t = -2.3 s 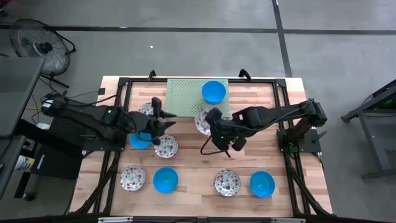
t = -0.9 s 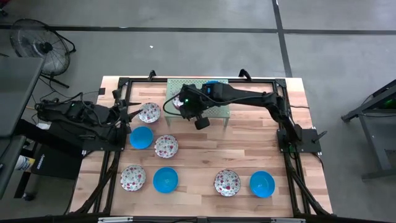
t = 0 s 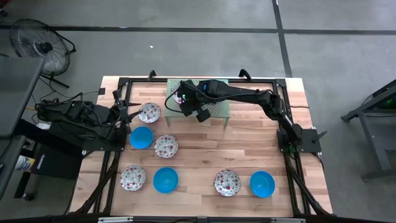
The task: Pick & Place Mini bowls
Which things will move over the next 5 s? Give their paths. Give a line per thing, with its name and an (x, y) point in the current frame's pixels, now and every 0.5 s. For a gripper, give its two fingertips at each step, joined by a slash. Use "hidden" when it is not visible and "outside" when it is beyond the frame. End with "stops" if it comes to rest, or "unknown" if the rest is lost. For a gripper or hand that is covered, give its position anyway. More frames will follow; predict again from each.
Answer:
robot's right gripper: (189, 104)/(189, 104) (189, 104)/(189, 104) (190, 104)/(190, 104) (190, 103)/(189, 102) (190, 106)/(188, 102) (190, 104)/(186, 99) (194, 106)/(191, 99) (213, 111)/(212, 105) (223, 132)/(224, 126) (239, 153)/(242, 148) (235, 169)/(238, 165)

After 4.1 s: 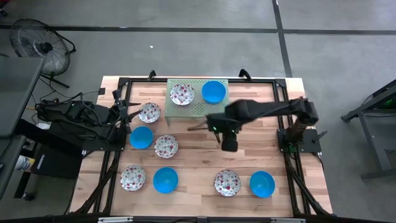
white floral bowl: (227, 183) (227, 183) (227, 183) (227, 183) (228, 183) (229, 184) (220, 168) (205, 131) (191, 95) (183, 86) (181, 88)
robot's right gripper: (227, 137)/(228, 131) (241, 157)/(243, 152) (234, 170)/(236, 166) (234, 177)/(236, 172) (233, 176)/(235, 172) (233, 175)/(233, 175) (224, 162)/(224, 161) (210, 119)/(210, 119) (197, 85)/(197, 85) (189, 83)/(189, 83) (192, 86)/(192, 86)

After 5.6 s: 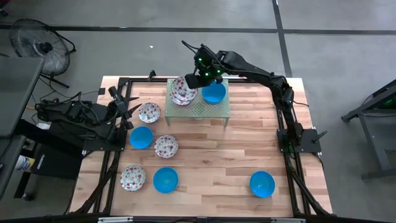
robot's left gripper: (140, 98)/(142, 104) (140, 98)/(142, 104) (140, 98)/(143, 104) (140, 99)/(143, 104) (141, 99)/(143, 105) (141, 100)/(143, 105) (141, 101)/(143, 107) (142, 102)/(144, 107) (142, 102)/(144, 108) (143, 106)/(144, 111) (142, 110)/(143, 115)
robot's right gripper: (194, 87)/(194, 87) (191, 88)/(191, 88) (190, 90)/(190, 90) (190, 90)/(191, 90) (188, 86)/(192, 86) (199, 80)/(202, 78) (224, 90)/(225, 89) (229, 130)/(230, 129) (237, 173)/(237, 173) (252, 182)/(256, 181) (263, 176)/(270, 174)

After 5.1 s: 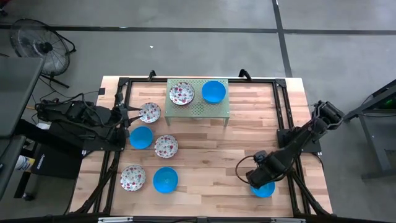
blue bowl: (262, 184) (262, 184) (261, 184) (261, 184) (253, 177) (245, 170) (237, 164) (231, 125) (225, 92) (217, 87) (213, 85)
robot's right gripper: (263, 176)/(270, 174) (270, 180)/(276, 177) (271, 188)/(277, 186) (269, 190)/(275, 188) (262, 191)/(265, 190) (255, 186)/(255, 186) (245, 160)/(245, 160) (240, 123)/(240, 123) (229, 89)/(229, 89) (221, 83)/(221, 83) (220, 87)/(220, 87)

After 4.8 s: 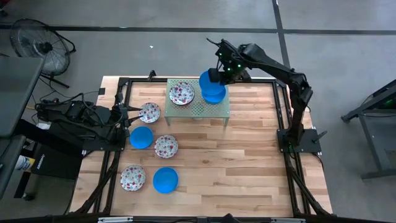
blue bowl: (212, 83) (214, 88) stops
robot's left gripper: (143, 110)/(143, 116) (142, 111)/(143, 117) (142, 111)/(143, 117) (142, 113)/(143, 118) (142, 113)/(143, 119) (142, 112)/(143, 118) (142, 113)/(143, 118) (143, 112)/(143, 118) (148, 121)/(148, 126) (154, 142)/(153, 148) (158, 147)/(155, 153)
robot's right gripper: (220, 85)/(220, 85) (224, 88)/(224, 88) (223, 88)/(224, 88) (221, 88)/(226, 88) (228, 81)/(232, 81) (224, 82)/(224, 82) (220, 82)/(220, 82) (220, 87)/(220, 87) (223, 89)/(223, 89) (235, 94)/(235, 94) (236, 97)/(236, 97)

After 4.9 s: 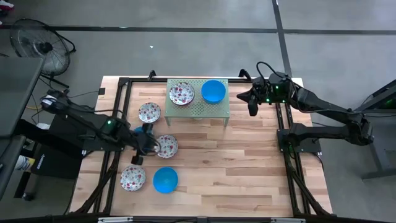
white floral bowl: (166, 146) (166, 146) (165, 145) (164, 142) (164, 133) (172, 104) (179, 94) (184, 91) stops
robot's left gripper: (157, 146)/(156, 151) (158, 151)/(155, 156) (159, 149)/(156, 153) (158, 151)/(158, 151) (157, 146)/(157, 146) (164, 110)/(164, 110) (171, 98)/(171, 98) (176, 97)/(176, 97) (174, 97)/(174, 97) (178, 94)/(174, 99) (174, 84)/(169, 92)

